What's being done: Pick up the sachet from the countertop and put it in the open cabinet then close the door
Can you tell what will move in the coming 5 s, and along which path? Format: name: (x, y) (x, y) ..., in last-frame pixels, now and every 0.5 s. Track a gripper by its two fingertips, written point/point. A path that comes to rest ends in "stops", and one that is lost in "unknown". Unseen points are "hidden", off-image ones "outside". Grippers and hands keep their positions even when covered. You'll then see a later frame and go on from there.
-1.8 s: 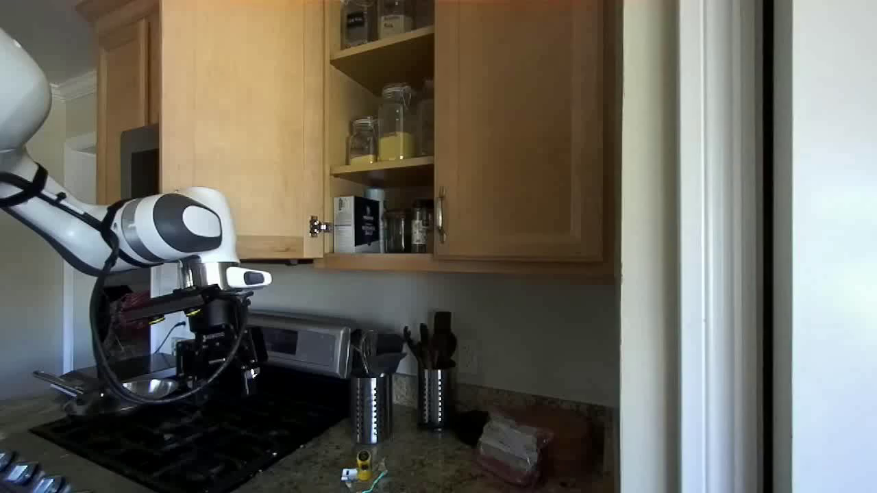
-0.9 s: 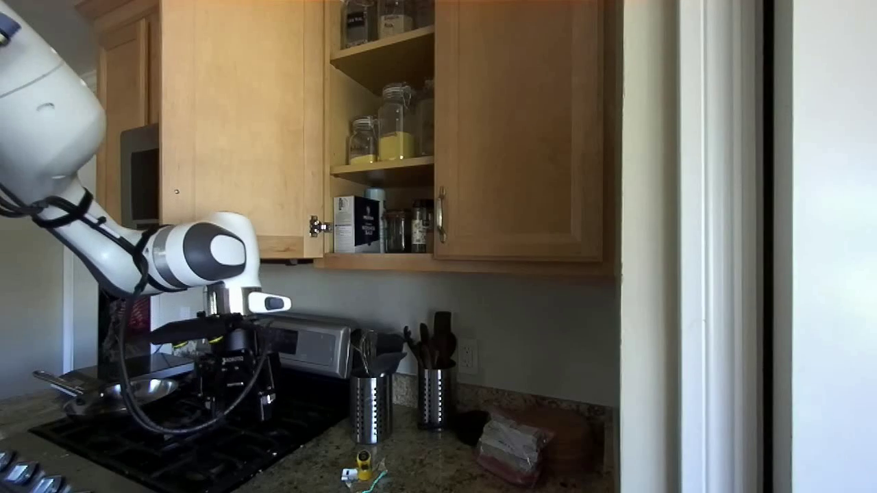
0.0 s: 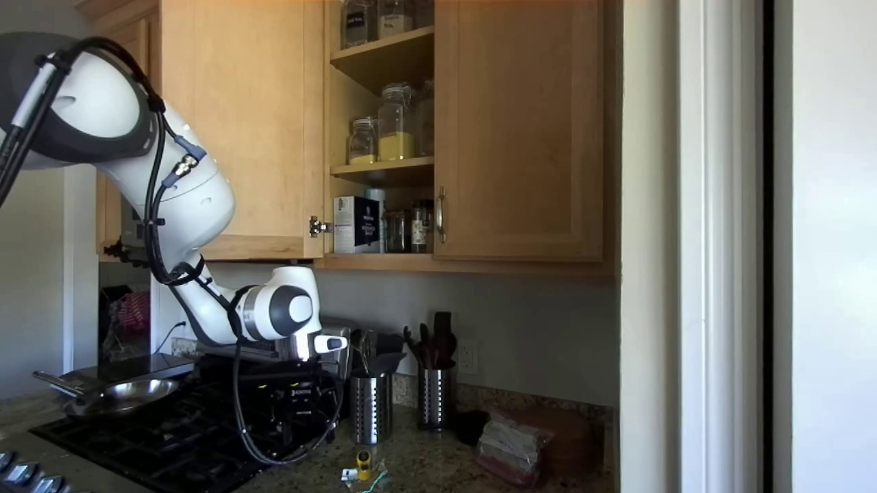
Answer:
teal and yellow sachet: (363, 474) (363, 474) (363, 474) (363, 474) (364, 473) (366, 473) (369, 472) (367, 462) (361, 443) (357, 412) (361, 360)
gripper: (330, 441)/(290, 443) (330, 440)/(291, 442) (347, 448)/(308, 449) (377, 450)/(340, 453) (392, 466)/(356, 470) (400, 474)/(367, 479) (393, 475)/(378, 477) (385, 476)/(383, 476) (369, 457)/(366, 457) (361, 416)/(358, 416) (364, 361)/(361, 362)

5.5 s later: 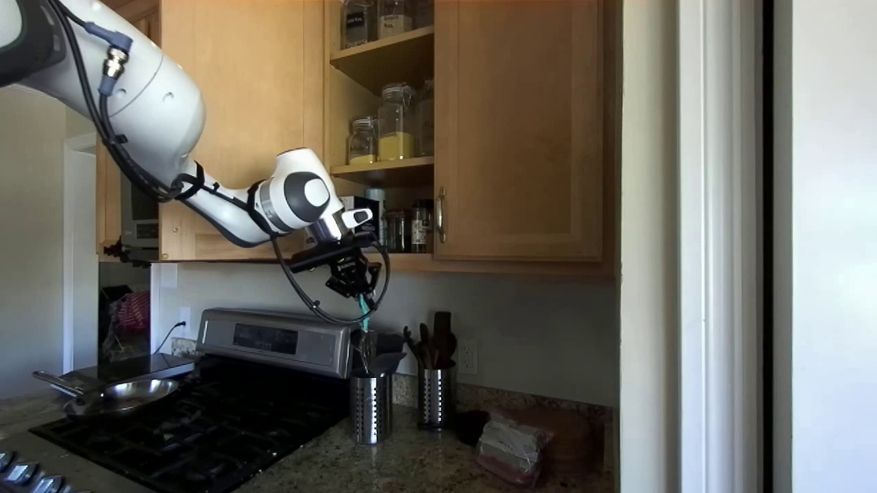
teal and yellow sachet: (364, 304) (374, 260) (378, 230) (382, 232) (384, 230) (384, 230) (384, 237) (385, 246) stops
gripper: (372, 308)/(370, 309) (380, 262)/(378, 263) (382, 226)/(380, 227) (388, 234)/(387, 235) (390, 226)/(388, 227) (386, 219)/(385, 220) (391, 217)/(382, 222) (397, 212)/(376, 224) (391, 229)/(365, 242) (371, 249)/(343, 260) (351, 277)/(322, 283)

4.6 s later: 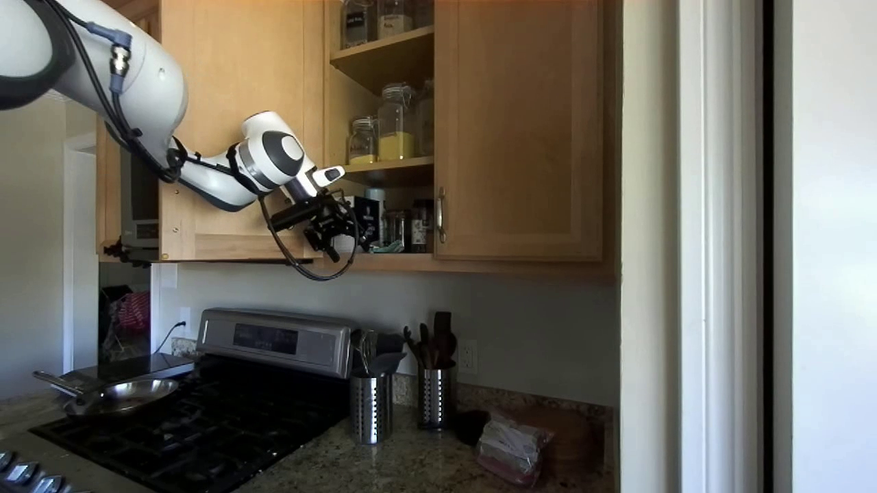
gripper: (368, 250)/(340, 260) (346, 290)/(316, 294) (324, 345)/(292, 345) (323, 343)/(291, 343) (294, 310)/(256, 307) (264, 272)/(220, 269) (218, 242)/(167, 240) (193, 225)/(139, 223) (200, 220)/(149, 216) (209, 223)/(160, 220) (213, 223)/(166, 222)

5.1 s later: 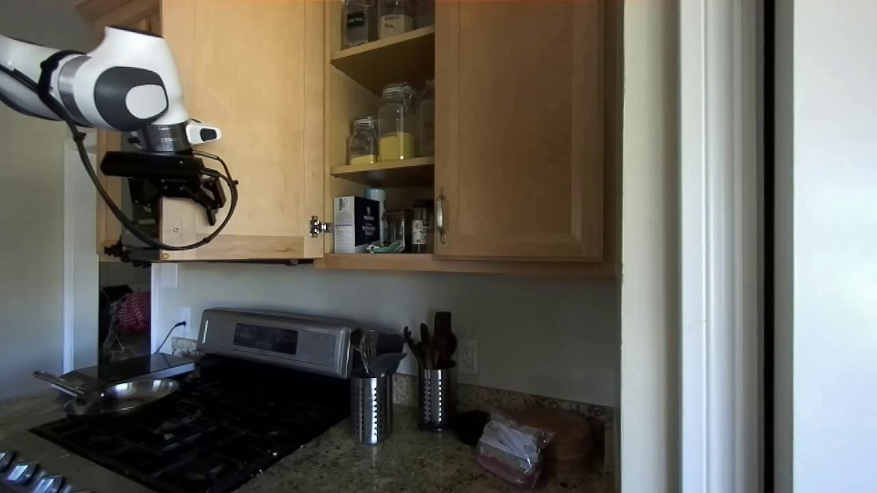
wooden cabinet door: (243, 127) (244, 127) (249, 127) (272, 128) (314, 129) (344, 129) (359, 129) (363, 129) (366, 129) stops
gripper: (213, 223)/(166, 222) (215, 222)/(168, 221) (222, 223)/(176, 222) (258, 223)/(213, 223) (370, 229)/(333, 239) (401, 256)/(370, 271) (383, 273)/(361, 282) (374, 259)/(369, 261) (379, 248)/(377, 248) (395, 266)/(393, 266) (400, 270)/(399, 270)

